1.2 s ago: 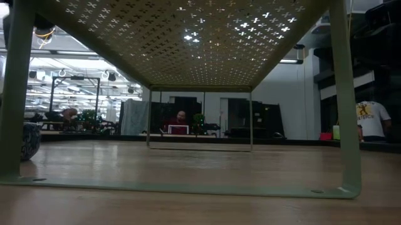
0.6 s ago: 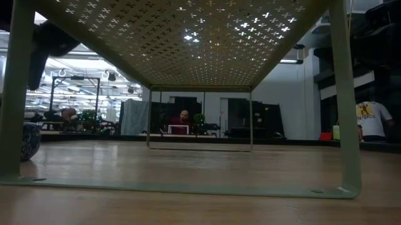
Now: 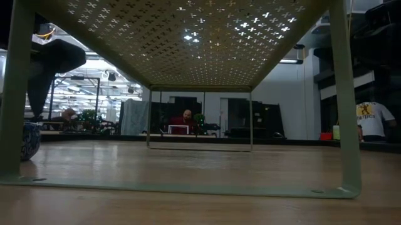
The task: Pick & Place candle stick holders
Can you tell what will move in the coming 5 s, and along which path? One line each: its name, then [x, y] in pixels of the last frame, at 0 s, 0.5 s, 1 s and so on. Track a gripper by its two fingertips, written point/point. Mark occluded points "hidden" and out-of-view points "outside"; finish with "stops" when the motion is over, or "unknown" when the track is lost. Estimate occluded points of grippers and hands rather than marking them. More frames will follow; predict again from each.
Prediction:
blue and white patterned candle holder: [19, 142] [19, 142] [25, 142] [28, 123] [31, 103] [47, 79] hidden hidden hidden hidden hidden
left gripper: [37, 117]/[15, 117] [41, 131]/[18, 131] [41, 137]/[33, 137] [40, 119]/[33, 118] [40, 100]/[33, 99] [46, 77]/[39, 75] outside outside outside outside outside

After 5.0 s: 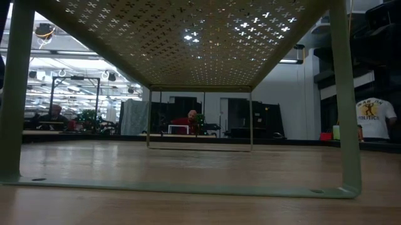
left gripper: outside outside outside [64, 103]/[61, 102] [85, 100]/[83, 99] [123, 72]/[121, 70] [119, 64]/[117, 63] [113, 67]/[112, 66] stops

